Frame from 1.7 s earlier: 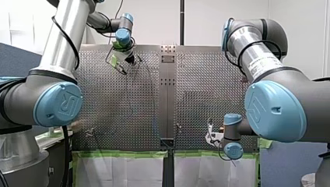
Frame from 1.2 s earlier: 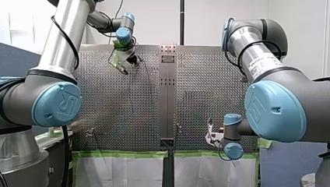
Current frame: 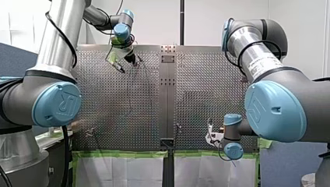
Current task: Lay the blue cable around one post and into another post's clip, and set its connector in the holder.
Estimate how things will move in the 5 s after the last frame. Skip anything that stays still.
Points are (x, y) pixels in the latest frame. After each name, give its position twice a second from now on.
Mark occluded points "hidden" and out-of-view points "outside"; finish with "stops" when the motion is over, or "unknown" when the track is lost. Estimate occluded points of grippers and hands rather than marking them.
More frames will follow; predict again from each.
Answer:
robot's left gripper: (132, 62) (131, 58) (130, 58) (121, 57) (124, 62) (125, 66) (128, 68) (133, 69) (129, 65) (129, 64) (132, 63)

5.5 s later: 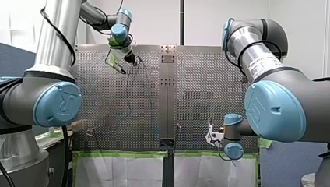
robot's left gripper: (132, 62) (137, 64) (134, 58) (128, 53) (127, 44) (128, 52) (123, 50) (124, 58) (128, 61) (129, 59) (128, 57)

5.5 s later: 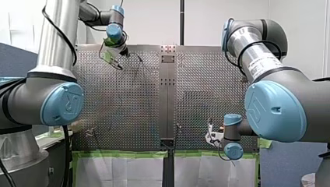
robot's left gripper: (125, 53) (128, 65) (131, 71) (132, 68) (133, 65) (135, 62) (135, 63) (132, 54) (125, 49) (119, 39) (120, 39)

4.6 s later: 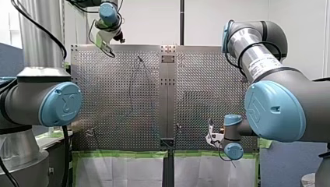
robot's left gripper: (119, 38) (122, 40) (127, 41) (127, 41) (127, 41) (127, 41) (127, 41) (127, 41) (127, 41) (127, 41) (123, 41)

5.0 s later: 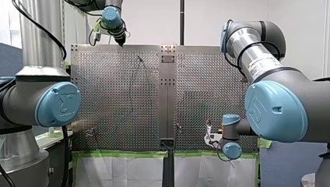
robot's left gripper: (123, 41) (125, 41) (131, 40) (133, 40) (133, 40) (134, 40) (141, 41) (149, 61) (154, 83) (159, 108) (159, 135)
robot's right gripper: (221, 135) (221, 135) (221, 135) (221, 135) (221, 135) (221, 135) (221, 135) (220, 136) (221, 132) (222, 125) (219, 122)

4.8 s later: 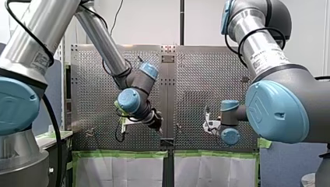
robot's left gripper: (160, 124) (167, 143) (174, 138) (172, 127) (177, 120) (181, 124) (173, 133) (175, 130) (173, 128) (173, 127) (169, 125)
robot's right gripper: (221, 122) (217, 123) (214, 118) (214, 108) (211, 109) (208, 106) (207, 90) (207, 91) (204, 90) (200, 90) (198, 91)

